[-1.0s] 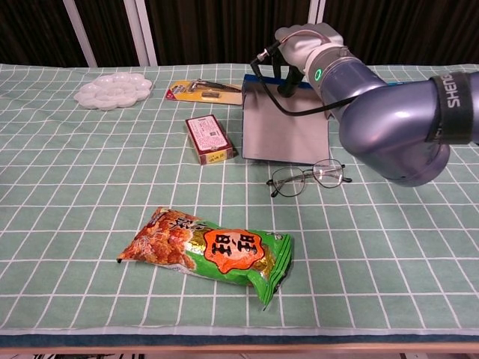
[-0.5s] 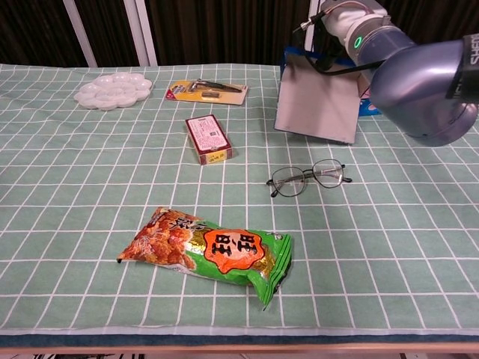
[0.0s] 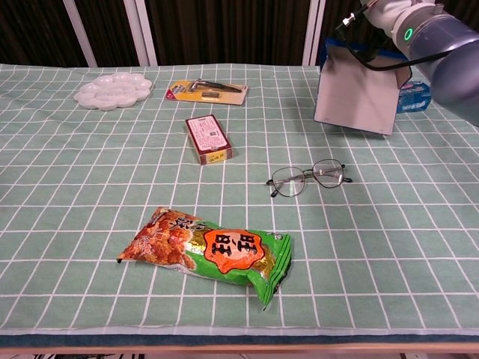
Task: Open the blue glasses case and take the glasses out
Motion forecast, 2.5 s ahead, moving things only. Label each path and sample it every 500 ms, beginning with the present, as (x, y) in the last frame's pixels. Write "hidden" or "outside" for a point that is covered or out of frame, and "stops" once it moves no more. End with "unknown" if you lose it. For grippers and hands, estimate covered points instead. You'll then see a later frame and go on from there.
blue glasses case: (360, 87) (376, 106) (374, 126) (373, 129) stops
robot's right hand: (359, 9) (372, 39) (371, 60) (433, 17) outside outside

